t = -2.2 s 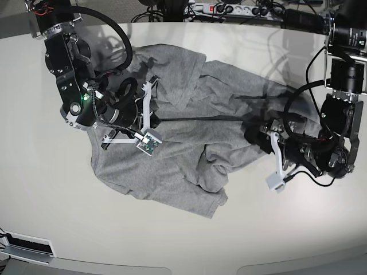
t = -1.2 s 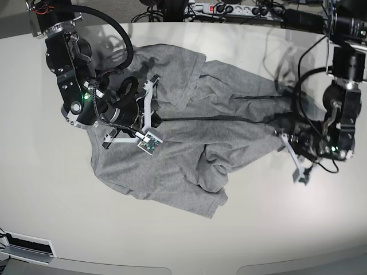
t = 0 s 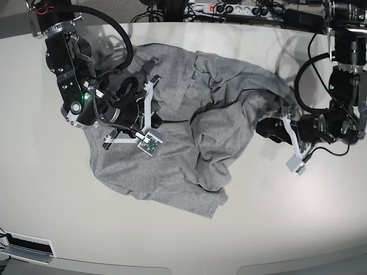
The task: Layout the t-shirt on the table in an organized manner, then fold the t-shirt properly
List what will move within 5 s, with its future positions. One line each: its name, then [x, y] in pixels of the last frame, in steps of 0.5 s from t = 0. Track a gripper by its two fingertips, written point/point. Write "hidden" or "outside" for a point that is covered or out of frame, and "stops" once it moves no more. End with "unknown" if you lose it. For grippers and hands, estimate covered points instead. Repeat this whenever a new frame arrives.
grey t-shirt: [174, 121] [180, 121] [188, 122] [197, 121] [208, 119] [208, 119] [208, 119] [196, 121] [178, 125] [173, 127] [173, 127]
robot's left gripper: [275, 130]/[264, 124] [271, 118]/[270, 117] [320, 150]/[319, 149] outside outside outside/[366, 130] outside/[366, 132] outside/[366, 132] outside/[366, 133] [361, 142]/[347, 143] [315, 130]/[300, 123]
robot's right gripper: [160, 122]/[160, 123] [160, 122]/[159, 122] [160, 121]/[159, 122] [160, 121]/[159, 122] [163, 126]/[161, 129] [148, 178]/[128, 190] [136, 172]/[119, 178] [135, 165]/[134, 165] [90, 165]/[89, 166] [132, 196]/[119, 202] [184, 114]/[177, 125]

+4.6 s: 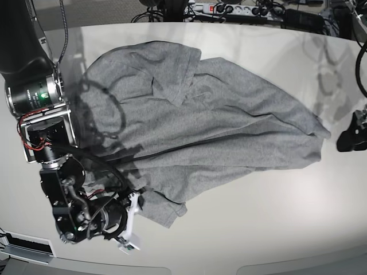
grey t-shirt: [173, 127] [173, 127] [173, 127] [173, 127] [173, 127] [173, 126] [172, 120] stops
robot's left gripper: [354, 142]/[339, 141] [314, 130]/[299, 122] [313, 130]/[298, 122] [314, 131]/[299, 123] [313, 131]/[298, 123] [313, 131]/[298, 123] [313, 132]/[298, 124] [309, 121]/[297, 112] [321, 119]/[307, 120] [315, 114]/[302, 122] [312, 108]/[303, 120]
robot's right gripper: [142, 197]/[130, 203] [187, 103]/[180, 115] [156, 53]/[148, 68] [145, 48]/[132, 70] [173, 54]/[159, 75] [166, 58]/[165, 59] [137, 28]/[136, 29] [137, 30]/[129, 48] [139, 33]/[131, 52] stops

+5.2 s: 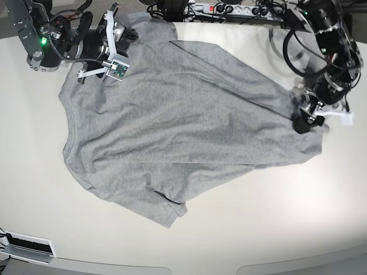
grey t-shirt: [171, 119] [174, 119] [160, 117] [158, 117] [158, 117] [158, 117] [157, 117] [157, 117] [158, 116] [180, 113] [212, 100]
robot's left gripper: [304, 114]/[297, 124] [297, 153]/[297, 153] [207, 134]/[206, 133] [192, 140]/[174, 120] [223, 137]/[201, 122] [219, 133]/[201, 119] [218, 116]/[205, 107] [207, 125]/[205, 123] [232, 132]/[231, 131] [304, 124]/[303, 124] [332, 101]/[330, 101]

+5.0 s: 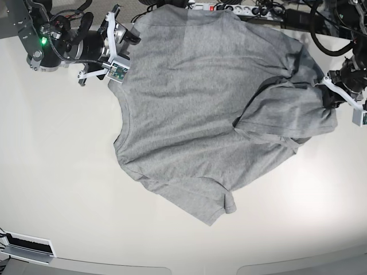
robot's left gripper: [332, 101]/[330, 101] [332, 103]/[332, 103] [350, 99]/[331, 103] [334, 101]/[325, 102] [346, 102]/[329, 105] [336, 94]/[327, 96] [331, 97]/[331, 97] [337, 100]/[337, 100] outside outside outside

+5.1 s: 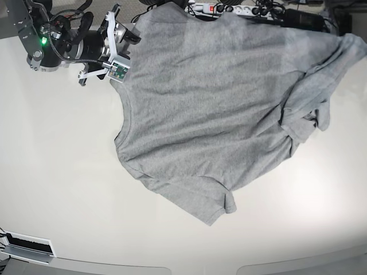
grey t-shirt: [216, 97] [216, 97] [216, 97] [216, 97] [212, 98] [203, 99] [198, 100] [194, 101] [178, 101] [174, 101] [174, 101]
robot's left gripper: outside [358, 83]/[358, 83] [276, 114]/[276, 113] [271, 110]/[271, 110] [296, 112]/[296, 112] [299, 122]/[299, 121] [249, 95]/[248, 95] [311, 116]/[310, 116] [336, 146]/[336, 146] [291, 134]/[290, 133] [285, 140]/[285, 140]
robot's right gripper: [143, 35]/[135, 54] [143, 52]/[134, 71] [139, 69]/[138, 71] [155, 117]/[154, 117] [143, 125]/[142, 125] [121, 126]/[120, 127] [122, 124]/[122, 124] [89, 130]/[88, 130] [83, 130]/[83, 130] [94, 128]/[85, 134] [124, 122]/[117, 129]

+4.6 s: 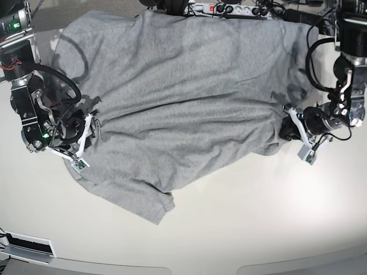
grey t-shirt: [174, 101] [174, 101] [173, 101] [173, 100] [173, 99] [171, 99] [169, 100] [166, 101] [163, 102] stops
robot's left gripper: [286, 132]/[285, 132] [284, 140]/[284, 140] [282, 133]/[282, 133] [319, 127]/[318, 127] [299, 150]/[299, 150] [291, 132]/[291, 132] [292, 132]/[292, 131] [312, 167]/[311, 167] [302, 184]/[302, 184] [272, 130]/[271, 130] [259, 104]/[259, 104]
robot's right gripper: [96, 128]/[86, 134] [126, 122]/[119, 128] [111, 130]/[103, 138] [81, 126]/[80, 126] [83, 148]/[81, 149] [114, 141]/[113, 142] [90, 136]/[89, 137] [63, 162]/[62, 163] [56, 191]/[48, 194] [101, 163]/[100, 163] [104, 126]/[103, 127]

